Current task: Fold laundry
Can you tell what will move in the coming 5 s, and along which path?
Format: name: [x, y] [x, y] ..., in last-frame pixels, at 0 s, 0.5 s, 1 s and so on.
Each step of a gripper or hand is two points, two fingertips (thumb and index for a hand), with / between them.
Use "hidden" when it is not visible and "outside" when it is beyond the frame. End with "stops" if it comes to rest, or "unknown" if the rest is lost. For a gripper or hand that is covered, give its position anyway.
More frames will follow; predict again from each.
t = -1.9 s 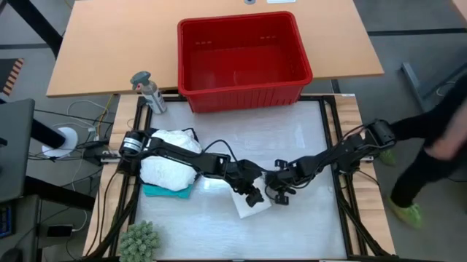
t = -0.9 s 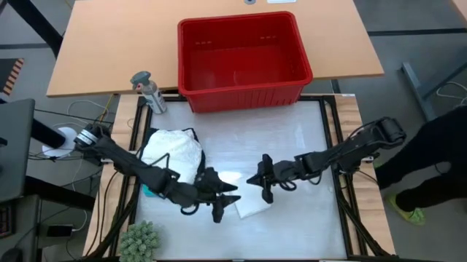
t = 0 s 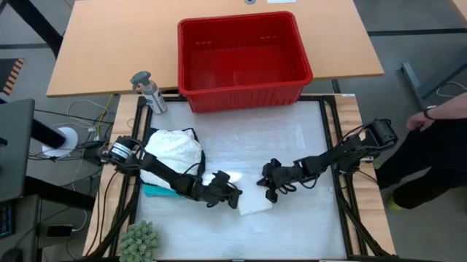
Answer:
small white towel: [252, 195] [252, 195] [252, 194] [252, 194] [252, 194] [252, 194] [252, 194] [252, 193] [252, 190] [252, 187] [227, 176]
bystander's hand: [409, 122]/[408, 130] [409, 121]/[409, 129] [410, 119]/[409, 127] [412, 120]/[411, 128] [413, 121]/[412, 129] [420, 110]/[420, 117] [424, 103]/[425, 111] outside outside outside outside
robot's left gripper: [242, 191]/[242, 191] [237, 186]/[237, 186] [248, 200]/[249, 200] [266, 203]/[266, 207] [255, 211]/[254, 219] [231, 189]/[241, 196] [230, 191]/[241, 193] [239, 200]/[249, 201] [244, 197]/[244, 197] [249, 189]/[249, 189] [234, 164]/[234, 164]
robot's right gripper: [257, 184]/[257, 184] [253, 185]/[253, 184] [281, 198]/[283, 192] [286, 201]/[290, 193] [288, 204]/[292, 196] [290, 208]/[294, 199] stops

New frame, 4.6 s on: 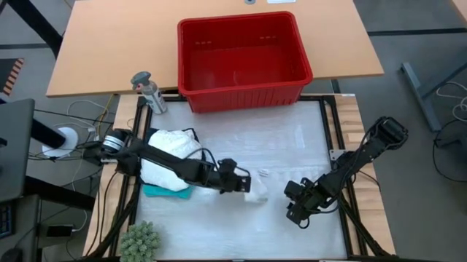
small white towel: [252, 186] [221, 173] [190, 160] [178, 155] stops
robot's left gripper: [246, 184]/[246, 184] [230, 161]/[230, 161] [179, 151]/[179, 151] [159, 150]/[160, 150] [157, 152]/[160, 154] [153, 157]/[160, 160] [154, 152]/[161, 158] [153, 143]/[162, 148] [152, 133]/[161, 138] [158, 116]/[168, 117] [167, 145]/[170, 144]
robot's right gripper: [287, 209]/[291, 200] [287, 209]/[290, 200] [284, 208]/[288, 200] [280, 203]/[284, 195] [279, 203]/[284, 195] [273, 200]/[277, 193] [267, 196]/[271, 189] [264, 194]/[268, 187] [264, 194]/[268, 187] [264, 195]/[268, 187] [262, 191]/[266, 184]

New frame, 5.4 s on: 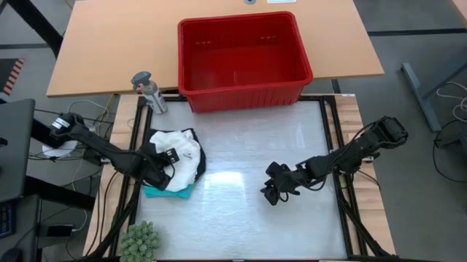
small white towel: [178, 155] [188, 154] [212, 159] [222, 162] stops
folded white garment: [172, 160] [186, 161] [215, 168] [227, 171] stops
folded black garment: [174, 156] [186, 156] [215, 163] [227, 165] stops
folded teal cloth: [170, 175] [182, 175] [208, 182] [218, 184] stops
robot's left gripper: [169, 157]/[169, 157] [183, 162]/[183, 162] [219, 171]/[219, 171] [229, 162]/[231, 162] [227, 164]/[236, 167] [221, 158]/[230, 162] [196, 138]/[206, 142] [183, 153]/[193, 156] [188, 154]/[197, 156] [189, 159]/[197, 160] [193, 165]/[202, 164]
robot's right gripper: [260, 191]/[264, 184] [257, 193]/[261, 187] [256, 185]/[261, 180] [265, 177]/[270, 171] [264, 179]/[267, 173] [260, 175]/[264, 168] [246, 161]/[251, 154] [267, 172]/[275, 165] [259, 161]/[270, 160] [251, 171]/[262, 170] [248, 173]/[258, 172]

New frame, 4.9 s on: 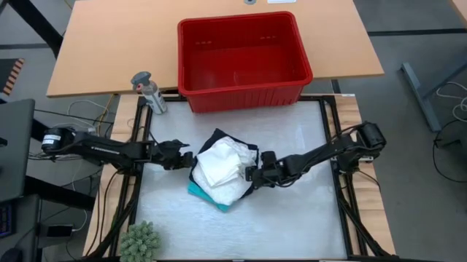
small white towel: [221, 162] [220, 162] [215, 162] [214, 161] [220, 142] [229, 112] [231, 67] [239, 37] [245, 40] [242, 50] [241, 54]
folded white garment: [225, 171] [221, 172] [215, 171] [213, 170] [220, 152] [228, 123] [229, 79] [237, 49] [243, 51] [241, 60] [241, 62]
folded black garment: [225, 164] [221, 163] [217, 161] [216, 160] [220, 141] [227, 113] [226, 69] [233, 44] [239, 48] [236, 59] [236, 60]
folded teal cloth: [217, 184] [211, 183] [205, 181] [204, 179] [210, 163] [218, 138] [220, 98] [229, 69] [233, 67] [231, 73] [229, 74]
hand on the left: outside outside outside outside outside outside outside [226, 213]/[216, 211] [227, 206]/[217, 205] [226, 194]/[216, 195] [217, 186]/[207, 189]
hand on the right: outside outside outside outside outside outside outside [266, 227]/[280, 221] [267, 220]/[281, 214] [270, 209]/[284, 203] [276, 199]/[291, 195]
robot's left gripper: [191, 165]/[200, 163] [200, 167]/[208, 166] [201, 168]/[207, 166] [206, 166]/[208, 165] [211, 154]/[212, 152] [222, 126]/[223, 123] [221, 75]/[221, 72] [232, 47]/[233, 44] [237, 58]/[238, 55] [222, 66]/[226, 60] [217, 65]/[220, 55]
robot's right gripper: [250, 172]/[260, 171] [238, 177]/[248, 178] [229, 176]/[235, 176] [224, 177]/[226, 177] [230, 158]/[232, 158] [238, 134]/[239, 133] [233, 86]/[234, 86] [240, 59]/[241, 59] [251, 64]/[252, 64] [254, 66]/[258, 66] [261, 56]/[268, 59]

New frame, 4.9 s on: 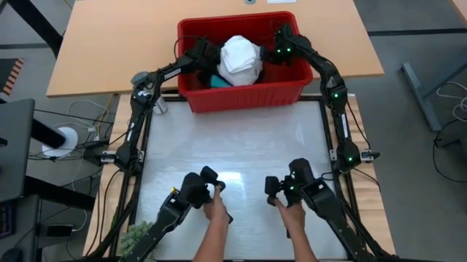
hand on the left: [218, 187]/[208, 190] [212, 181]/[201, 184] [208, 178]/[198, 181] [220, 188]/[207, 191] [237, 198]/[225, 199] [238, 193]/[227, 196] [228, 198]/[218, 199] outside outside outside outside
hand on the right: [276, 200]/[291, 196] [275, 197]/[291, 193] [273, 196]/[289, 192] [269, 200]/[284, 195] [284, 199]/[298, 193] [287, 205]/[301, 198] [308, 215]/[321, 205] outside outside outside outside
robot's left gripper: [215, 68]/[219, 59] [219, 53]/[222, 43] [208, 40]/[213, 32] [226, 35]/[231, 28] [240, 50]/[245, 43] [236, 67]/[241, 60] [242, 43]/[244, 34] [239, 11]/[237, 9] [196, 3]/[201, 9] [166, 57]/[169, 68] [171, 99]/[171, 109]
robot's right gripper: [260, 59]/[267, 62] [262, 40]/[269, 43] [255, 33]/[262, 35] [247, 27]/[252, 28] [255, 20]/[259, 22] [254, 25]/[257, 27] [262, 14]/[264, 16] [285, 15]/[284, 12] [315, 50]/[314, 45] [324, 119]/[310, 112] [316, 167]/[301, 162]

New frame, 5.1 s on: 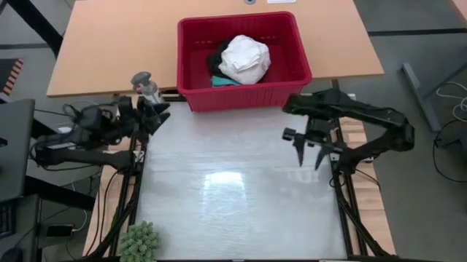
robot's left gripper: [171, 104]/[172, 114] [173, 115]/[175, 121] [172, 117]/[168, 124] [164, 104]/[165, 108] [160, 115]/[164, 118] [154, 119]/[157, 124] [166, 124]/[171, 130] [178, 133]/[182, 142] [180, 138]/[183, 147] stops
robot's right gripper: [312, 168]/[297, 163] [280, 162]/[266, 158] [342, 188]/[323, 190] [363, 210]/[345, 200] [311, 173]/[304, 157] [315, 167]/[310, 153] [312, 177]/[307, 165] [302, 185]/[298, 173] [300, 187]/[295, 176] stops

